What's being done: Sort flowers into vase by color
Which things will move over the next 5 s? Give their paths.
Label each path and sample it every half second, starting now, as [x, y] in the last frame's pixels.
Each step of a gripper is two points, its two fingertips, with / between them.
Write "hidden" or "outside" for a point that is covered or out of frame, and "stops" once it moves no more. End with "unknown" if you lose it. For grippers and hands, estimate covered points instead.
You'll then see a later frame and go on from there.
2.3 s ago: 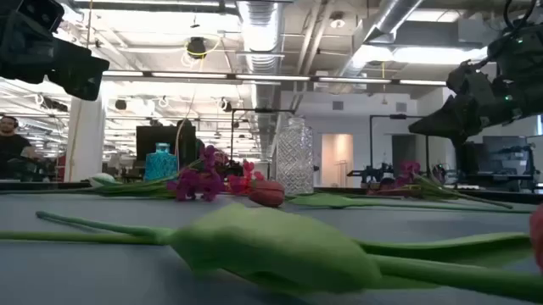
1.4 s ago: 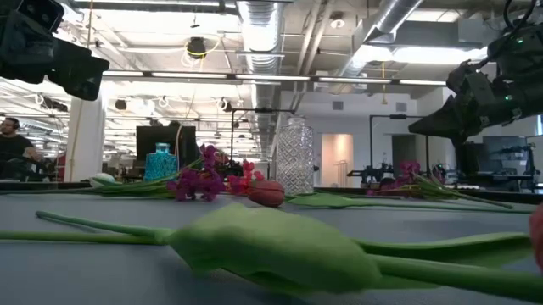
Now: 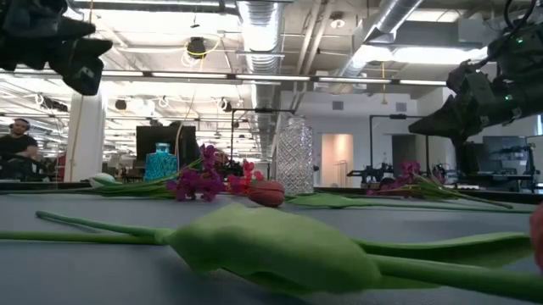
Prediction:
small purple flower bunch: [420, 186] [420, 186] [420, 186] [420, 186] [420, 186] [417, 179] [401, 150] [346, 67] [293, 30] [255, 33] [221, 43]
robot's left gripper: [107, 41]/[93, 27] [128, 64]/[123, 51] [163, 79]/[162, 71] [185, 91]/[185, 86] [185, 97]/[185, 93] [182, 104]/[183, 100] [183, 104]/[183, 99] [180, 111]/[180, 106] [167, 134]/[168, 130] stops
robot's right gripper: [410, 133]/[410, 134] [405, 100]/[405, 102] [415, 125]/[422, 133] [436, 178]/[452, 182] [442, 197]/[458, 198] [450, 202]/[454, 202] [419, 162]/[421, 163] [345, 86]/[346, 87] [284, 55]/[284, 56] [217, 55]/[217, 57] [186, 71]/[187, 72]

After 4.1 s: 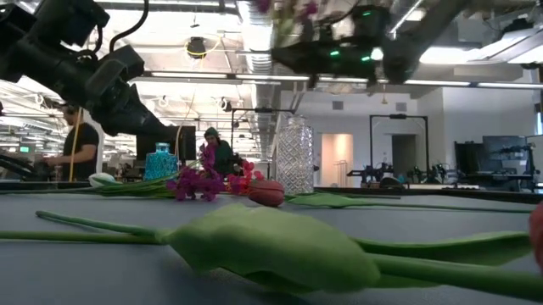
small purple flower bunch: [283, 25] [248, 35] [214, 45] [187, 52] [189, 53] [186, 61] [181, 80] [178, 98] [180, 104] stops
robot's left gripper: [166, 136]/[167, 133] [165, 135]/[165, 131] [165, 133]/[165, 129] [166, 131]/[166, 127] [166, 131]/[166, 126] [166, 131]/[166, 126] [165, 132]/[166, 128] [165, 132]/[165, 128] [160, 139]/[159, 134] [157, 138]/[154, 132] [137, 128]/[135, 127]
robot's right gripper: [268, 55]/[268, 57] [208, 59]/[209, 60] [182, 72]/[183, 73] [176, 82]/[177, 83] [178, 79]/[179, 80] [177, 92]/[179, 93] [169, 104]/[173, 107] [177, 119]/[187, 128] [219, 106]/[227, 119] [287, 51]/[291, 70] [350, 14]/[350, 34]

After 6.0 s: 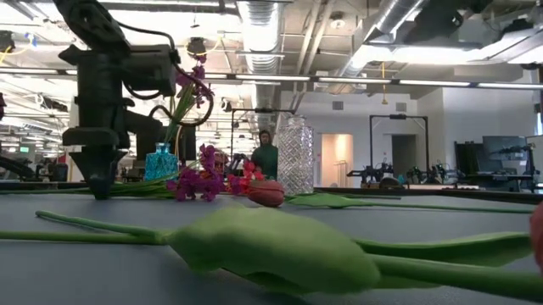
large purple flower bunch: [161, 182] [178, 135] [195, 88] [212, 41] [185, 36] [159, 31] [158, 38] [167, 49] [175, 62] [172, 75] [168, 83]
robot's left gripper: [109, 199]/[102, 204] [120, 201]/[117, 202] [157, 162]/[157, 162] [198, 70]/[198, 70] [189, 36]/[189, 35] [159, 50]/[159, 50] [162, 65]/[162, 65] [168, 71]/[168, 71] [174, 86]/[174, 86] [164, 97]/[164, 97] [164, 115]/[164, 115]
robot's right gripper: [417, 26]/[406, 46] [418, 39]/[407, 58] [416, 37]/[406, 56] [402, 59]/[396, 70] [381, 66]/[374, 74] [378, 74]/[374, 80] [367, 67]/[363, 76] stops

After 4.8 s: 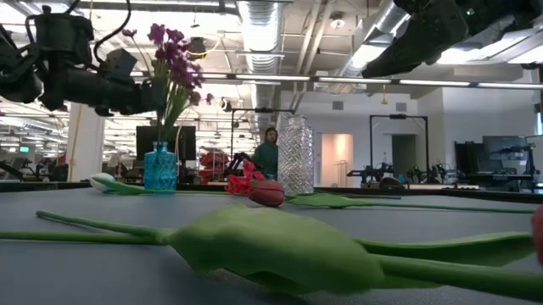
red tulip: [348, 200] [348, 200] [348, 200] [348, 200] [348, 200] [348, 200] [348, 200] [348, 200] [348, 200] [346, 200] [339, 146]
robot's left gripper: [165, 107]/[165, 107] [163, 118]/[166, 118] [157, 127]/[169, 127] [162, 135]/[175, 136] [139, 118]/[151, 114] [122, 81]/[127, 61] outside [160, 56]/[118, 24] [207, 131]/[181, 112] [217, 108]/[200, 87] [221, 110]/[204, 92]
robot's right gripper: [369, 70]/[364, 77] [368, 69]/[363, 77] [369, 70]/[364, 77] [369, 70]/[364, 78] [370, 72]/[365, 79] [378, 78]/[370, 87] [411, 78]/[393, 99] [407, 137]/[390, 142] [396, 193]/[386, 186] [395, 217]/[391, 212] [388, 180]/[388, 180]

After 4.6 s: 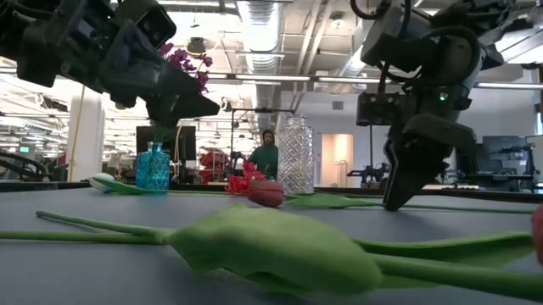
red tulip: [346, 200] [338, 132] [302, 61] [270, 3] [258, 3] [256, 2] hidden hidden [141, 1] [121, 1] [119, 4]
robot's left gripper: [218, 108]/[201, 89] [222, 111]/[207, 93] [244, 48]/[235, 24] [265, 9]/outside [270, 5]/outside outside outside outside outside outside [129, 17]/[129, 17]
robot's right gripper: [396, 217]/[393, 214] [381, 145]/[381, 145] outside outside outside outside outside outside outside outside/[317, 1] outside/[313, 4]

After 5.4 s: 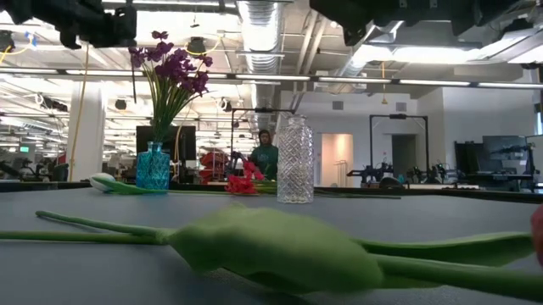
red tulip: [131, 13] [131, 36] [127, 45] [127, 54] [132, 57] [140, 61] [149, 65] [156, 81] [161, 97] [162, 102] [163, 105]
robot's left gripper: [136, 46]/[136, 46] [136, 70]/[136, 70] [136, 77]/[136, 77] [137, 80]/[137, 80] [145, 80]/[145, 80] [151, 90]/[151, 90] [155, 90]/[155, 90] [158, 106]/[158, 106] [164, 129]/[164, 129] [158, 135]/[158, 135] [153, 136]/[158, 133]
robot's right gripper: outside/[312, 5] outside/[311, 9] outside/[310, 11] outside/[310, 11] outside/[309, 13] outside/[310, 13] outside/[310, 15] [318, 0]/[310, 16] [319, 5]/[311, 20] [319, 8]/[311, 22] [320, 12]/[312, 27]

